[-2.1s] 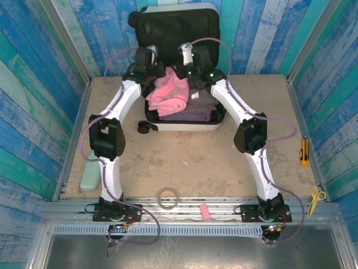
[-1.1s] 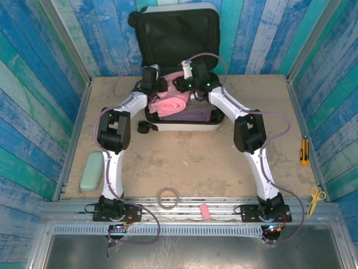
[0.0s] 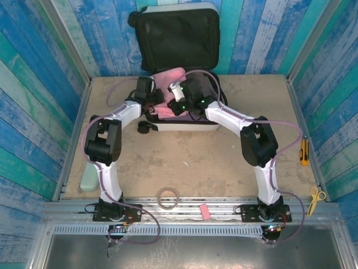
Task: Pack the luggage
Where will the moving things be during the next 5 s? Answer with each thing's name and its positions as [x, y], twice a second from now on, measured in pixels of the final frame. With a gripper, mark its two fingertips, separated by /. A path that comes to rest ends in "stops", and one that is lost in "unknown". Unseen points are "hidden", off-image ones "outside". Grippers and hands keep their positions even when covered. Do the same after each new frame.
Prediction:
white hard-shell suitcase: [180, 70] [180, 70] [180, 70] [180, 70] [180, 70] [180, 70] [181, 72] [181, 85] [181, 93] stops
robot's left gripper: [161, 97]/[163, 96] [152, 95]/[163, 93] [142, 108]/[153, 107] [176, 137]/[186, 140] [188, 142]/[196, 144] [191, 144]/[199, 145] [195, 140]/[202, 140] [194, 132]/[200, 131] [199, 156]/[209, 162] [116, 100]/[132, 92] [131, 103]/[141, 97]
robot's right gripper: [169, 105]/[172, 103] [177, 92]/[185, 87] [212, 46]/[222, 42] [209, 44]/[218, 40] [213, 34]/[222, 31] [213, 32]/[218, 30] [219, 37]/[220, 37] [221, 66]/[229, 64] [238, 111]/[248, 112] [234, 98]/[241, 99] [240, 80]/[243, 82]

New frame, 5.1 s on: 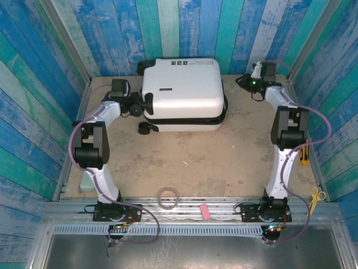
white hard-shell suitcase: [182, 95] [187, 95] [186, 106] [185, 110] [186, 110] [191, 105] [187, 102] [185, 99] [184, 99] [185, 101] [191, 104]
robot's left gripper: [132, 105]/[142, 100] [140, 107]/[149, 104] [154, 140]/[164, 138] [155, 149]/[166, 148] [155, 142]/[164, 141] [168, 131]/[179, 133] [105, 86]/[126, 80] [134, 106]/[145, 101] [146, 125]/[155, 121] [155, 137]/[166, 135] [161, 128]/[172, 128]
robot's right gripper: [236, 80]/[239, 82] [221, 88]/[223, 89] [215, 83]/[217, 84] [214, 86]/[218, 88] [243, 104]/[246, 105] [231, 118]/[233, 119] [225, 104]/[226, 105] [222, 97]/[223, 98] [211, 90]/[212, 91] [214, 92]/[217, 94] [239, 97]/[248, 99]

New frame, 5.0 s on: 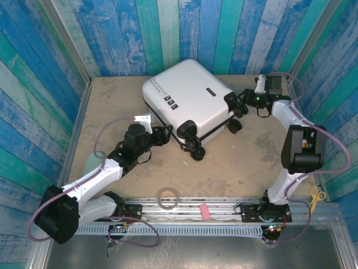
white hard-shell suitcase: [191, 104] [192, 103] [195, 101] stops
robot's left gripper: [161, 128]/[172, 127] [155, 133]/[166, 129] [152, 120]/[165, 117] [141, 127]/[157, 124] [154, 144]/[170, 148] [158, 149]/[172, 153] [169, 145]/[180, 154] [171, 140]/[181, 147] [172, 132]/[181, 137] [171, 135]/[179, 140] [174, 135]/[180, 138]
robot's right gripper: [239, 96]/[248, 99] [233, 103]/[238, 104] [232, 107]/[239, 109] [245, 98]/[259, 99] [182, 132]/[198, 126] [173, 134]/[186, 129] [179, 131]/[186, 128] stops

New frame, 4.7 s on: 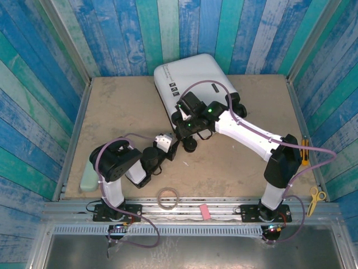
white hard-shell suitcase: [197, 99] [197, 99] [197, 99] [195, 100] [192, 102] [186, 105] [182, 105] [182, 105] [182, 105] [181, 105] [177, 106]
robot's left gripper: [171, 135]/[179, 139] [175, 135]/[179, 138] [177, 137]/[177, 137] [178, 139]/[178, 139] [184, 141]/[184, 141] [197, 139]/[197, 139] [199, 139]/[199, 139] [199, 139]/[199, 139] [199, 139]/[199, 139] [202, 139]/[202, 139] [209, 137]/[209, 137]
robot's right gripper: [178, 131]/[185, 128] [178, 131]/[185, 129] [177, 131]/[184, 129] [175, 132]/[182, 130] [168, 133]/[176, 132] [155, 135]/[162, 134] [146, 135]/[160, 129] [209, 110]/[226, 107] [211, 124]/[225, 121] [213, 126]/[221, 124] [203, 131]/[211, 130]

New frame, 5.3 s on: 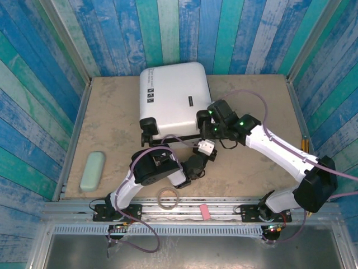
white hard-shell suitcase: [176, 106] [174, 106] [169, 109] stops
robot's left gripper: [213, 136]/[213, 137] [215, 132]/[215, 132] [212, 137]/[230, 144] [210, 138]/[230, 147] [178, 117]/[202, 123] [179, 133]/[202, 139] [177, 133]/[200, 137] [178, 136]/[201, 140] [180, 136]/[201, 139] [183, 136]/[204, 139] [189, 134]/[207, 135]
robot's right gripper: [200, 131]/[208, 131] [199, 128]/[208, 128] [188, 134]/[201, 133] [223, 109]/[238, 107] [219, 140]/[230, 133] [206, 153]/[213, 145] [201, 147]/[207, 141] [200, 141]/[203, 139] [199, 141]/[201, 139] [202, 140]/[202, 140] [206, 140]/[206, 140]

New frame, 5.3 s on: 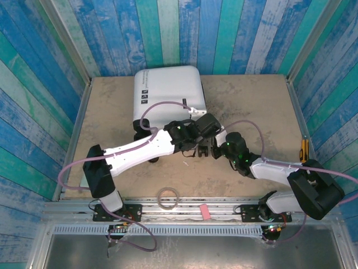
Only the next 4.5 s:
white hard-shell suitcase: [169, 109] [169, 108] [168, 107] [167, 106] [166, 105] [165, 105] [166, 107] [169, 113] [172, 119] [171, 122]
robot's left gripper: [194, 133]/[210, 133] [203, 133]/[212, 133] [194, 131]/[212, 130] [192, 124]/[204, 123] [193, 129]/[203, 130] [191, 129]/[200, 130] [181, 135]/[190, 138] [174, 146]/[182, 151] [174, 149]/[181, 155] [162, 139]/[176, 154]
robot's right gripper: [209, 139]/[209, 139] [212, 139]/[212, 139] [209, 136]/[209, 136] [207, 136]/[207, 136] [205, 134]/[206, 134] [205, 132]/[205, 132] [203, 133]/[203, 133] [214, 116]/[215, 116] [223, 99]/[223, 99] [228, 84]/[233, 83]

